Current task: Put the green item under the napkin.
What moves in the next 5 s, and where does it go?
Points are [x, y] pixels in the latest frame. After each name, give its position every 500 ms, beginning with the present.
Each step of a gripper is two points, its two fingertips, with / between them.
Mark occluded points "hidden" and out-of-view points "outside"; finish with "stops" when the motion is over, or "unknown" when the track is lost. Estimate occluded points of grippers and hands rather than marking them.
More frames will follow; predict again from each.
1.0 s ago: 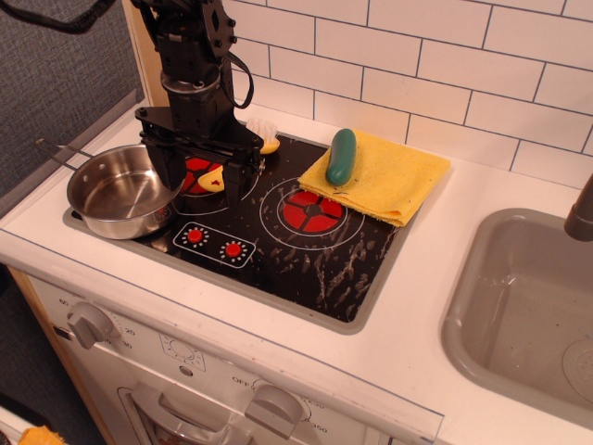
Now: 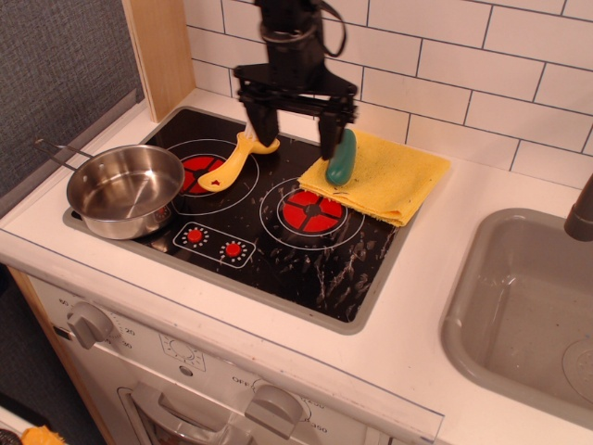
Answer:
green toy cucumber: [341, 157] [352, 159] [364, 159] [356, 159] [364, 162] [360, 156] [341, 129] [303, 178] [287, 235] [295, 251] [295, 251]
black robot gripper: [267, 145]/[327, 159] [279, 156]/[334, 169] [280, 163]/[334, 175] [307, 136]/[363, 150] [354, 166]/[397, 179] [354, 157]/[386, 167] [337, 130]/[370, 137] [301, 174]/[334, 183] [286, 235]/[319, 246] [275, 228]/[333, 250] [271, 200]/[332, 225]

